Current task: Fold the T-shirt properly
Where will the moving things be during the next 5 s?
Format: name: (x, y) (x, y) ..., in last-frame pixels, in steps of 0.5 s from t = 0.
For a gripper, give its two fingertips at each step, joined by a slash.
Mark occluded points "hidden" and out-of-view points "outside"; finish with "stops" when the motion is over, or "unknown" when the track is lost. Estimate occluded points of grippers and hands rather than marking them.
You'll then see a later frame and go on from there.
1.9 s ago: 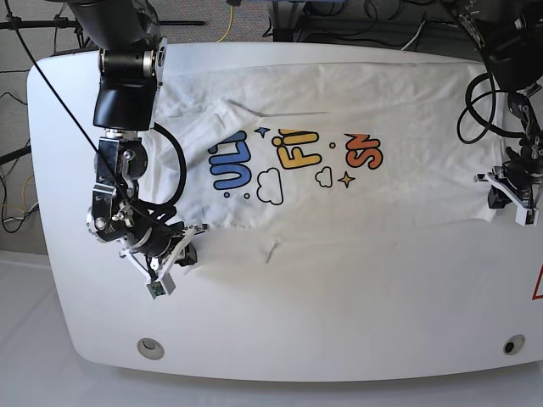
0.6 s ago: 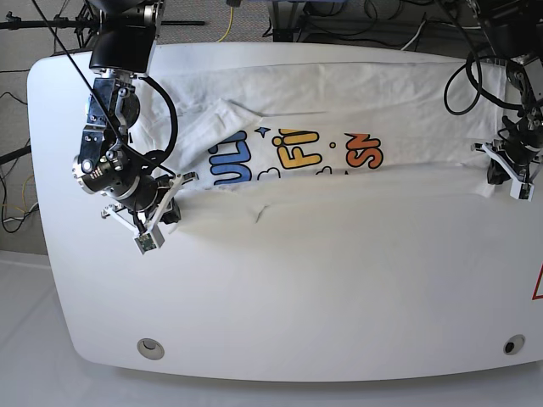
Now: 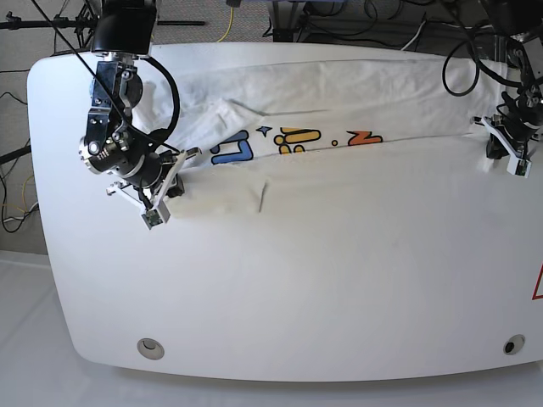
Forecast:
white printed T-shirt: (312, 125) (312, 121) (313, 115) (314, 110) stops
robot's left gripper: (492, 159)/(492, 159) (494, 154)/(494, 154) (497, 149)/(496, 148) (499, 146)/(498, 145) (507, 152)/(485, 144) (517, 162)/(493, 155) outside/(519, 171) (527, 165)/(502, 158) (503, 153)/(482, 148) (493, 146)/(492, 146) (491, 136)/(491, 136)
robot's right gripper: (180, 193)/(179, 194) (181, 181)/(180, 182) (184, 167)/(183, 168) (186, 152)/(185, 153) (203, 154)/(175, 165) (206, 171)/(177, 183) (203, 185)/(174, 197) (201, 181)/(172, 192) (204, 178)/(174, 190) (209, 176)/(179, 188) (212, 175)/(183, 187)

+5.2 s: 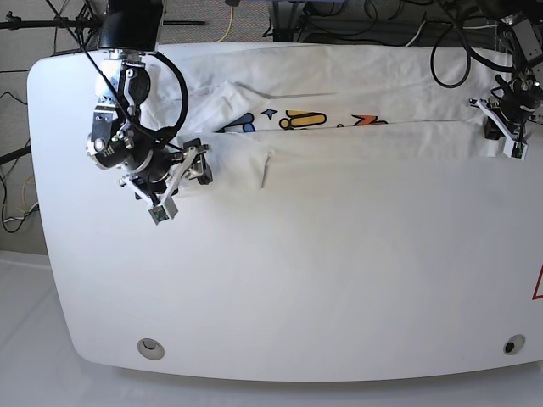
white printed T-shirt: (314, 108) (316, 108) (317, 106) (319, 103) (325, 102) (330, 96) (334, 89) (337, 91) (339, 94) (333, 96) (332, 96)
robot's left gripper: (490, 139)/(490, 139) (484, 139)/(483, 139) (483, 138)/(482, 138) (484, 138)/(483, 137) (483, 138)/(483, 138) (483, 142)/(481, 142) (485, 143)/(483, 142) (484, 144)/(482, 144) (480, 155)/(478, 155) (481, 156)/(480, 156) (471, 156)/(469, 156)
robot's right gripper: (209, 182)/(180, 191) (199, 187)/(186, 189) (200, 176)/(199, 177) (200, 174)/(199, 174) (220, 170)/(218, 171) (228, 164)/(226, 164) (244, 124)/(243, 125) (245, 139)/(243, 140) (254, 145)/(253, 146) (239, 169)/(237, 169) (257, 164)/(255, 165)

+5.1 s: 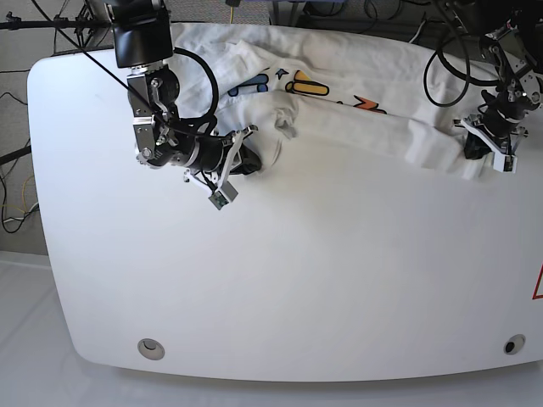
white printed T-shirt: (333, 96) (328, 96) (324, 97) (320, 98) (320, 98) (320, 98) (320, 98) (318, 108) (316, 125) (307, 144) (299, 164)
robot's left gripper: (475, 155)/(474, 154) (498, 153)/(497, 153) (518, 167)/(516, 167) (529, 176)/(527, 176) (526, 158)/(524, 158) (510, 127)/(509, 127) (493, 109)/(493, 109) (485, 107)/(484, 107) (475, 129)/(475, 129) (462, 142)/(462, 142) (462, 144)/(462, 144)
robot's right gripper: (254, 167)/(252, 168) (244, 178)/(228, 186) (230, 184)/(210, 194) (206, 186)/(184, 197) (191, 139)/(190, 139) (204, 107)/(203, 107) (198, 95)/(198, 96) (204, 92)/(204, 92) (200, 117)/(200, 118) (178, 146)/(178, 146) (176, 168)/(176, 168)

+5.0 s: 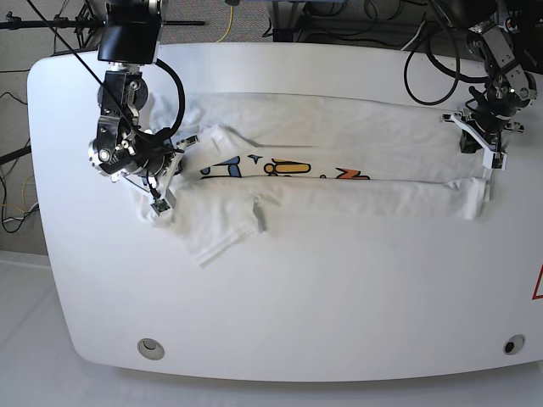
white printed T-shirt: (299, 164) (307, 163) (316, 163) (331, 161) stops
robot's left gripper: (462, 144)/(462, 144) (465, 144)/(465, 144) (486, 152)/(485, 152) (517, 166)/(517, 166) (541, 177)/(541, 177) outside outside stops
robot's right gripper: (176, 168)/(176, 168) (178, 170)/(177, 170) (174, 176)/(173, 177) (162, 205)/(161, 206) (184, 241)/(160, 250) (226, 252)/(203, 264) (244, 247)/(224, 255) (237, 248)/(218, 254) (233, 251)/(213, 258) (254, 240)/(235, 248) (245, 240)/(244, 241)

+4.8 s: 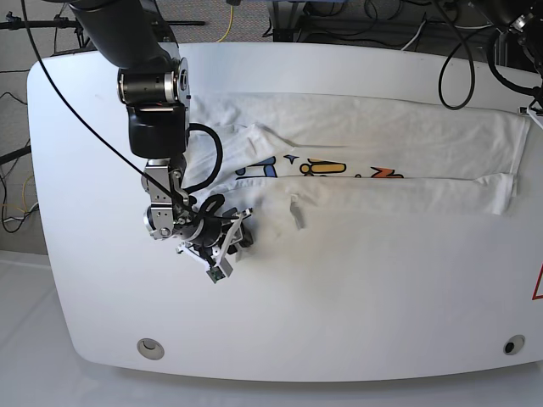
white printed T-shirt: (331, 161) (331, 161) (331, 160) (326, 158) (321, 148) (314, 146) (307, 143) (303, 142) stops
robot's left gripper: outside outside outside outside outside (541, 137)/(541, 137) (541, 136)/(540, 136) (540, 131)/(540, 131) outside outside outside/(541, 169)
robot's right gripper: (251, 240)/(238, 246) (242, 236)/(241, 236) (218, 237)/(216, 238) (198, 220)/(196, 221) (194, 181)/(193, 182) (181, 154)/(180, 155) (179, 143)/(178, 144) (181, 133)/(179, 135) (186, 133)/(159, 152) (195, 131)/(153, 160) (190, 144)/(189, 145)

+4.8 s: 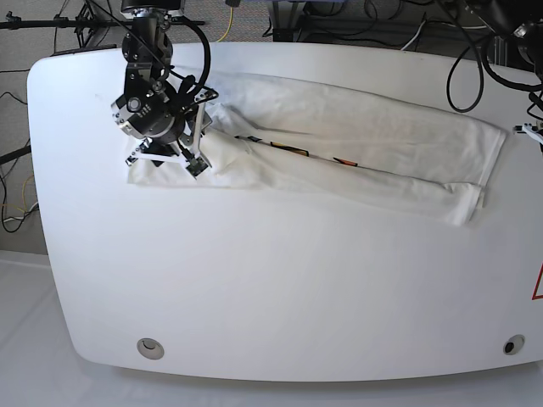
robot's left gripper: outside (538, 162)/(538, 162) (541, 172)/(535, 172) outside/(527, 174) (521, 183)/(502, 183) (506, 173)/(488, 174) (501, 173)/(484, 174) (492, 172)/(475, 174) (476, 175)/(471, 175) (465, 168)/(463, 167) (474, 188)/(471, 187)
robot's right gripper: (196, 138)/(180, 149) (195, 142)/(194, 142) (197, 143)/(196, 144) (199, 140)/(199, 140) (199, 138)/(198, 138) (198, 138)/(197, 138) (198, 138)/(197, 138) (198, 138)/(197, 139) (198, 140)/(197, 141) (198, 141)/(197, 142) (198, 145)/(197, 145)

